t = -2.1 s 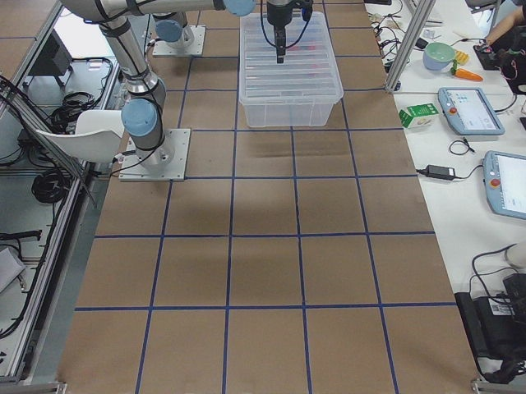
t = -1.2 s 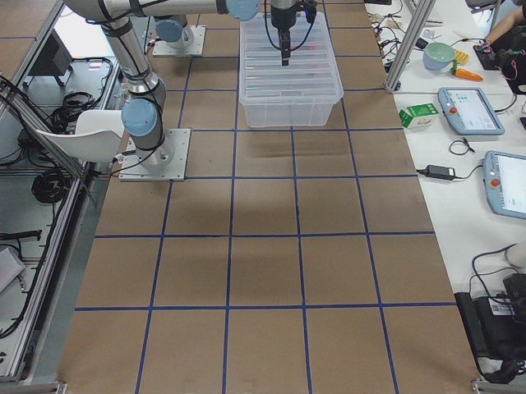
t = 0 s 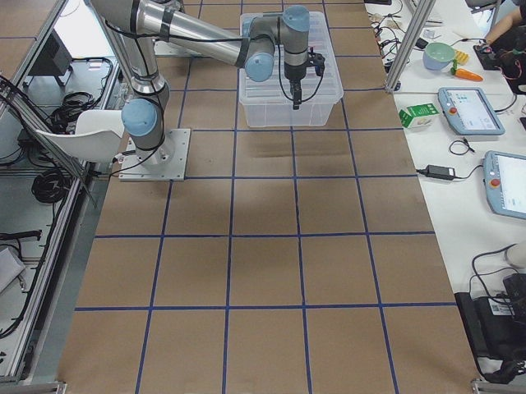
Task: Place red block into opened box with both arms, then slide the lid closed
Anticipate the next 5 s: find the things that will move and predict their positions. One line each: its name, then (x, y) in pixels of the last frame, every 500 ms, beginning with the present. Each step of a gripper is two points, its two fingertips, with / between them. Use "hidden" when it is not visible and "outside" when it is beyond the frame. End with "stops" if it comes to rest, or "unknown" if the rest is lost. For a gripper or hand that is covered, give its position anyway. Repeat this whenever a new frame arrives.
clear ribbed plastic lid: (290, 57) (291, 61) (292, 65) (292, 72) (292, 79) (292, 84) (292, 88) (292, 91) stops
black robot gripper: (296, 109)/(296, 105) (298, 118)/(298, 114) (301, 127)/(301, 123) (302, 135)/(302, 131) (302, 144)/(302, 139) (302, 150)/(302, 146) (301, 155)/(301, 151) (300, 160)/(300, 156) (299, 163)/(299, 159) (297, 153)/(297, 149) (295, 140)/(295, 136)

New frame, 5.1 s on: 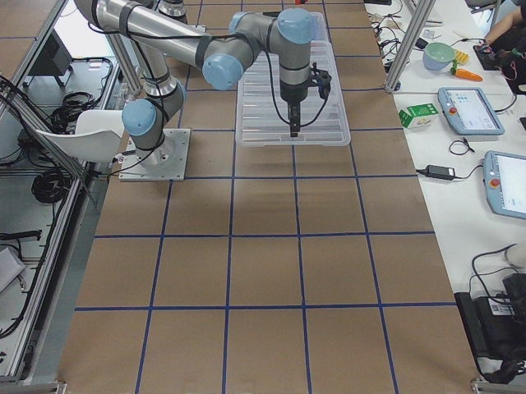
black robot gripper: (294, 137)/(294, 133) (288, 108)/(288, 104) (287, 87)/(287, 83) (289, 71)/(289, 67) (289, 71)/(289, 67) (289, 71)/(289, 67) (289, 71)/(289, 67) (289, 71)/(289, 67) (290, 73)/(290, 69) (293, 82)/(293, 78) (291, 108)/(292, 104)

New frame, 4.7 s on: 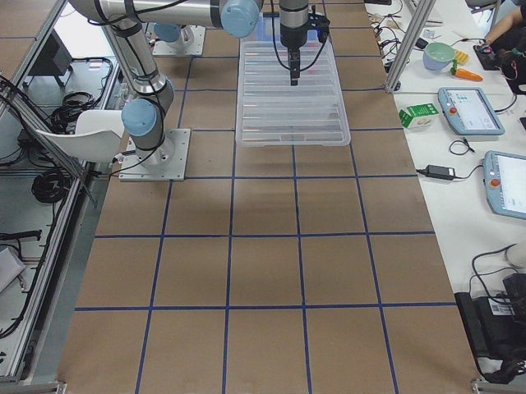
clear ribbed plastic lid: (292, 94) (292, 94) (292, 94) (292, 94) (293, 90) (293, 84) (292, 73) (291, 63) (290, 58) stops
black robot gripper: (294, 85)/(294, 81) (289, 121)/(291, 117) (283, 158)/(288, 153) (282, 173)/(287, 169) (285, 170)/(289, 166) (289, 159)/(292, 155) (290, 145)/(293, 140) (291, 130)/(294, 126) (295, 121)/(297, 116) (298, 111)/(300, 106) (291, 82)/(294, 77)

